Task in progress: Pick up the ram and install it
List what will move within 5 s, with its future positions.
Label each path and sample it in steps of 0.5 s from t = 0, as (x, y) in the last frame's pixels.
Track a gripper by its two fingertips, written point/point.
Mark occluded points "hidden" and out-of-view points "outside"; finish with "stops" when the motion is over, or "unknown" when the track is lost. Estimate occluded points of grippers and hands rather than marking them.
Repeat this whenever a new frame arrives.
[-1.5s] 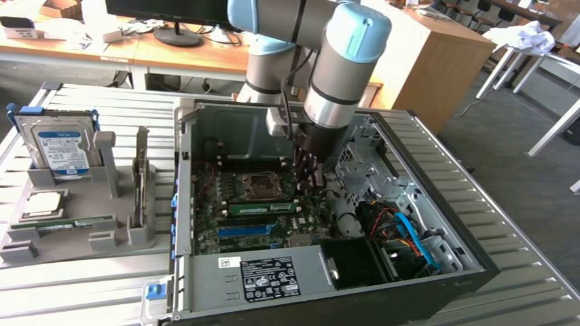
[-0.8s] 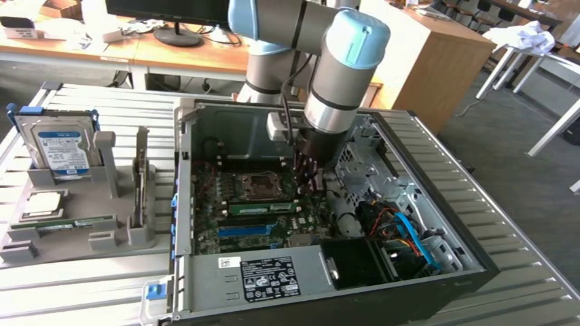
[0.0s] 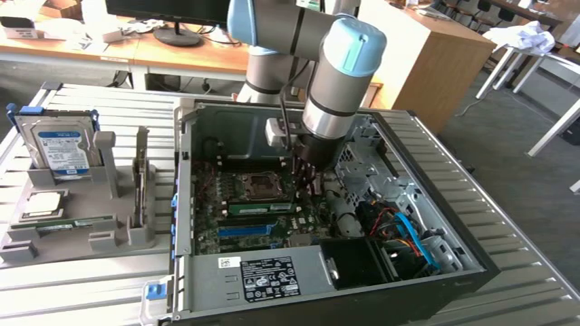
black two-finger gripper: (296, 202)/(296, 199) (296, 203)/(296, 200) (295, 203)/(295, 201) (295, 204)/(295, 201) (295, 205)/(295, 202) (295, 202)/(295, 199) (290, 201)/(290, 199) (282, 201)/(282, 198) (273, 201)/(273, 198) (263, 201)/(263, 198) (254, 200)/(254, 198)

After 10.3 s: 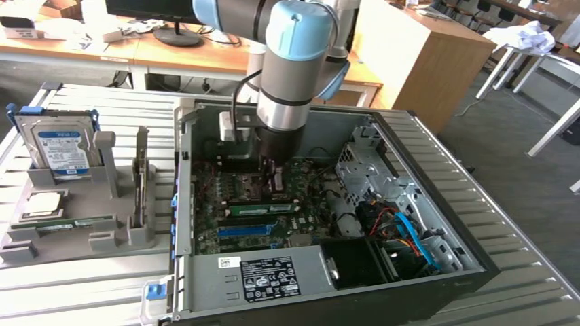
black two-finger gripper: (267, 194)/(267, 191) (271, 192)/(271, 189) (276, 191)/(276, 188) (280, 189)/(280, 187) (285, 188)/(285, 186) (290, 187)/(290, 184) (295, 186)/(295, 183) (299, 185)/(299, 182) (302, 183)/(302, 180) (305, 181)/(305, 179) (309, 180)/(309, 178)

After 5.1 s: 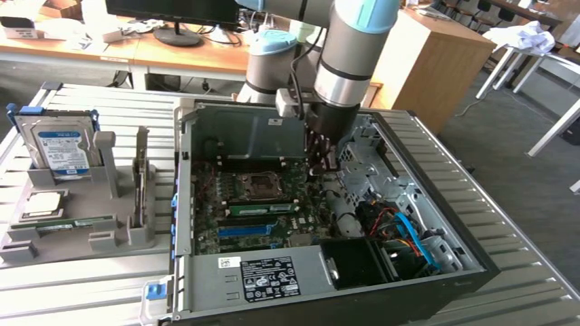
black two-finger gripper: (310, 180)/(310, 177) (314, 180)/(314, 177) (319, 178)/(319, 176) stops

